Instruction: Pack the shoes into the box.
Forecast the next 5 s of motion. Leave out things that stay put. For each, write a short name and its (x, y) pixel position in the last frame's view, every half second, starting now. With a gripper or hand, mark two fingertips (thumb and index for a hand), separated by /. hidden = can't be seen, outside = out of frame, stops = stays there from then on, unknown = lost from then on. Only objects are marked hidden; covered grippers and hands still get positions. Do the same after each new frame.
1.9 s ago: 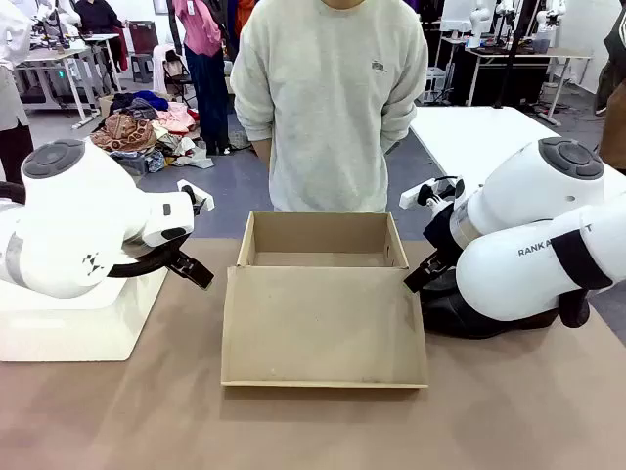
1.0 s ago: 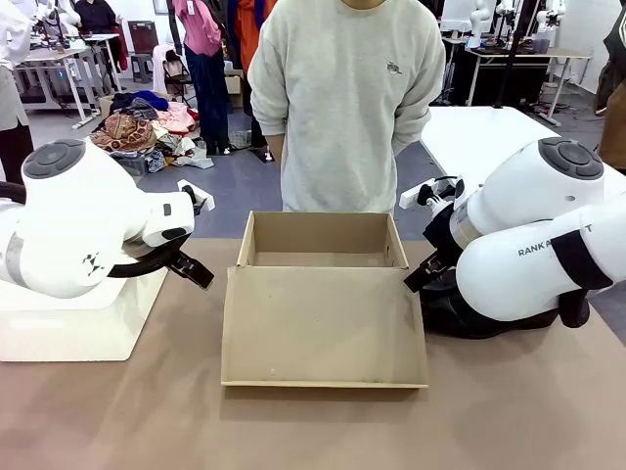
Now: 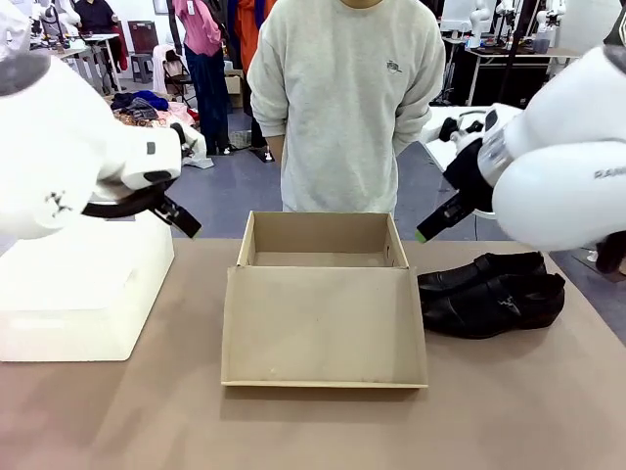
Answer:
white tissue paper sheet: (66, 262) (66, 262) (66, 262) (66, 262) (66, 262) (66, 262) (70, 247) (107, 174) (217, 123) (290, 194) (318, 212)
hand on the left: outside outside outside outside (231, 214)/(220, 223) (107, 239)/(80, 239) (82, 215)/(68, 207) (129, 92)/(108, 80) outside (226, 114)/(209, 118) (267, 166)/(250, 198)
hand on the right: outside outside outside outside outside (385, 219)/(391, 228) (384, 212)/(391, 223) (355, 181)/(357, 201) (288, 145)/(275, 176) (358, 162)/(360, 173) (363, 154)/(361, 164)
robot's left gripper: (196, 237)/(162, 213) (191, 208)/(156, 182) (187, 194)/(161, 165) (167, 170)/(145, 144) (165, 167)/(143, 140) stops
robot's right gripper: (454, 216)/(420, 237) (464, 192)/(431, 215) (468, 174)/(445, 198) (475, 167)/(458, 190) (475, 166)/(460, 189) (476, 166)/(461, 189) (484, 161)/(471, 186) (521, 150)/(519, 181) (539, 147)/(547, 179) (542, 149)/(554, 180) (531, 158)/(547, 188)

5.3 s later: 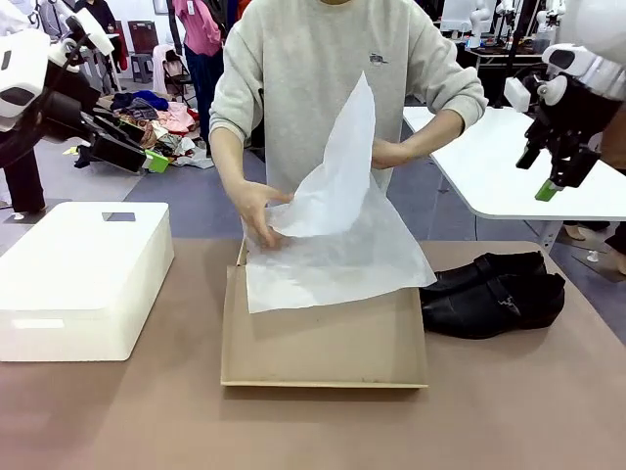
white tissue paper sheet: (335, 223) (325, 227) (325, 255) (324, 258) (323, 262) (323, 276) (321, 292) stops
hand on the left: (292, 198)/(275, 246) (271, 133)/(290, 144) (276, 176)/(284, 197) (309, 212)/(309, 238) (341, 249)/(334, 280) (345, 261)/(337, 298) (330, 265)/(315, 307) (315, 263)/(304, 301) (299, 260)/(293, 295) (302, 222)/(292, 251) (294, 210)/(291, 230)
hand on the right: (366, 149)/(362, 160) (377, 178)/(361, 190) (383, 195)/(375, 207) (378, 186)/(369, 195) (372, 177)/(364, 184) (325, 176)/(316, 187) (315, 255)/(323, 269) (322, 253)/(325, 267) (328, 252)/(327, 266) (343, 226)/(338, 239) (350, 213)/(345, 226)
robot's right gripper: (522, 171)/(539, 200) (518, 185)/(533, 214) (517, 203)/(531, 231) (516, 220)/(531, 247) (513, 230)/(526, 255) (508, 236)/(522, 260) (504, 236)/(517, 260) (504, 236)/(517, 259) (505, 241)/(518, 263) (502, 237)/(514, 259) (500, 247)/(514, 268)

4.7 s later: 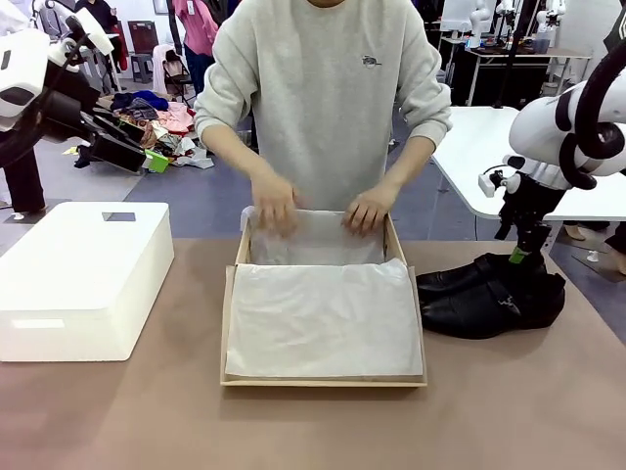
black leather shoe: (484, 277) (484, 277) (484, 277) (484, 277) (485, 276) (492, 259) (502, 216) (470, 188) (427, 181) (424, 183) (407, 182)
hand on the left: (304, 204)/(293, 230) (288, 213)/(289, 229) (270, 206)/(263, 212) (272, 208)/(263, 215) outside outside outside outside outside outside outside
hand on the right: (349, 212)/(343, 225) (350, 213)/(346, 227) (392, 219)/(397, 231) (403, 234)/(412, 241) outside outside outside outside outside outside outside
robot's right gripper: (500, 239)/(513, 261) (499, 250)/(513, 270) (498, 259)/(508, 274) (501, 266)/(503, 270) (504, 265)/(505, 266) (515, 249)/(515, 249) (529, 208)/(530, 208) (496, 174)/(497, 174) (455, 168)/(455, 169) (450, 170)/(450, 171) (440, 169)/(440, 170)

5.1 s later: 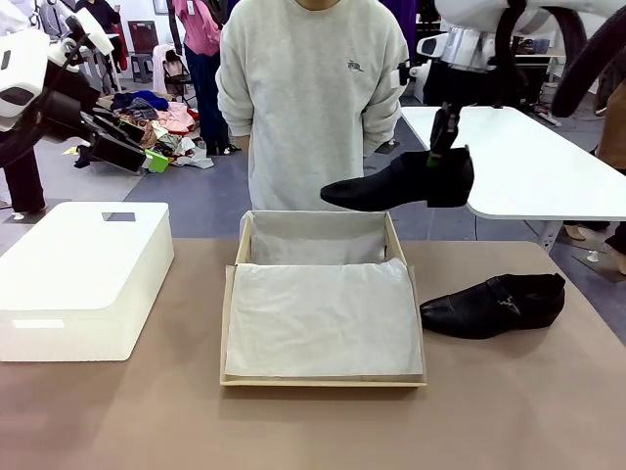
black leather shoe: (404, 182) (361, 206) (341, 218) (332, 228) (326, 237) (325, 244) (324, 250) (325, 258) stops
robot's right gripper: (431, 170)/(431, 170) (387, 194)/(387, 194) (365, 203)/(365, 204) (359, 214)/(359, 215) (352, 226)/(352, 226) (350, 233)/(350, 234) (347, 240)/(347, 241) (347, 231)/(346, 238) (350, 210)/(350, 222) (356, 202)/(357, 216) (384, 176)/(387, 192)

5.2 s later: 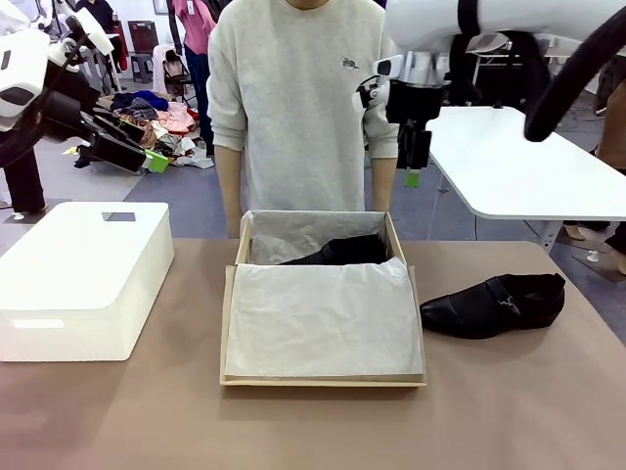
black leather shoe: (326, 262) (326, 262) (326, 258) (326, 243) (321, 246) (319, 248) (318, 249) (317, 250) (317, 250) hidden hidden
hand on the left: (243, 241)/(235, 251) (243, 240)/(235, 250) (249, 224)/(243, 235) (280, 176)/(279, 190) (297, 225)/(305, 242) (300, 221)/(303, 237) (290, 207)/(285, 223) (255, 202)/(246, 220) (259, 190)/(259, 195) (286, 219)/(283, 246) (301, 237)/(289, 262)
hand on the right: outside (340, 193)/(339, 207) (345, 243)/(347, 262) (334, 230)/(338, 255) (338, 232)/(331, 252) (341, 236)/(332, 257) (347, 233)/(339, 252) (363, 199)/(355, 210) (372, 204)/(372, 213) (350, 235)/(362, 248) (336, 254)/(352, 266)
robot's right gripper: (402, 170)/(407, 187) (448, 166)/(457, 185) (479, 183)/(487, 205) (487, 200)/(494, 222) (486, 200)/(494, 222) (491, 200)/(500, 224) (513, 223)/(526, 249) (522, 238)/(534, 266) (519, 250)/(532, 279) (523, 259)/(536, 287) (518, 265)/(530, 291)

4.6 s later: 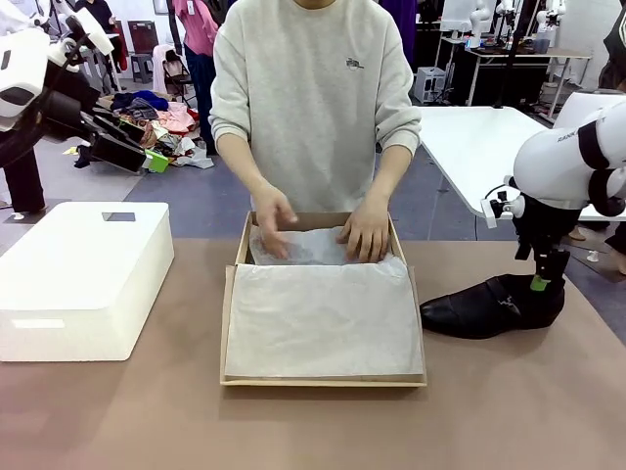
black leather shoe with silver ornament: (496, 306) (496, 306) (496, 306) (496, 306) (496, 306) (498, 298) (506, 265) (491, 234) (482, 229) (478, 228) (449, 198)
hand on the left: (295, 219)/(288, 256) (302, 241)/(290, 263) (306, 219)/(294, 237) (309, 196)/(299, 210) (290, 200)/(283, 211) outside outside outside outside outside outside
hand on the right: (338, 240)/(349, 258) (335, 258)/(353, 268) (360, 249)/(374, 258) (384, 240)/(394, 249) (396, 234)/(402, 242) outside outside outside outside outside outside
robot's right gripper: (522, 260)/(535, 288) (517, 266)/(530, 292) (513, 273)/(526, 298) (516, 284)/(524, 300) (522, 292)/(523, 295) (525, 291)/(525, 292) (541, 261)/(541, 262) (533, 233)/(533, 233) (517, 229)/(516, 230) (516, 229)/(515, 229) (487, 203)/(485, 203)

